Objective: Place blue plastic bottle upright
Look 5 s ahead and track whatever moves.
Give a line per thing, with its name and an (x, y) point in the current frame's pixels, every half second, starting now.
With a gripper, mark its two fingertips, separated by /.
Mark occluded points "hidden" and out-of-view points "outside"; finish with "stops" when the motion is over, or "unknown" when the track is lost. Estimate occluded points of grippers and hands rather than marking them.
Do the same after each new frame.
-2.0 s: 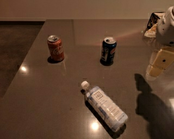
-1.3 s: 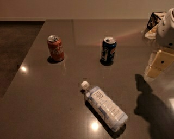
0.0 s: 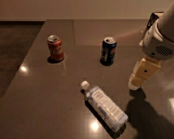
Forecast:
clear plastic bottle with blue label: (105, 107) (105, 107) (105, 107) (105, 107) (105, 107) (106, 106) (108, 102) (109, 98) (109, 93) (111, 79) (116, 65)
robot gripper: (133, 88)/(133, 78) (122, 93)/(124, 82) (110, 96)/(117, 84) (100, 100)/(112, 86) (92, 106)/(109, 92) (91, 109)/(109, 94) (92, 109)/(108, 96) (96, 105)/(108, 94) (97, 98)/(108, 87) (98, 86)/(109, 74) (102, 73)/(111, 61)

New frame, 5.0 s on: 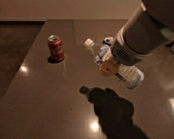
clear plastic bottle with blue label: (116, 65) (119, 58) (116, 53) (115, 53) (115, 56) (116, 57) (112, 55) (110, 57) (108, 60) (106, 63) (105, 66)
robot gripper: (102, 73)/(111, 61) (105, 65)/(113, 54) (102, 60)/(109, 50) (101, 60)/(108, 49) (102, 61)/(109, 50) (102, 61)/(109, 50) (100, 59)/(106, 49) (98, 60)/(105, 49) (96, 62)/(104, 51) (94, 65)/(103, 54) (93, 69)/(103, 57)

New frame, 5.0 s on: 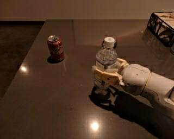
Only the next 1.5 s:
clear plastic bottle with blue label: (105, 66) (104, 69) (104, 71) (103, 72)
robot gripper: (93, 69)/(103, 57) (93, 71)/(102, 60) (92, 73)/(102, 61) (92, 73)/(101, 62)

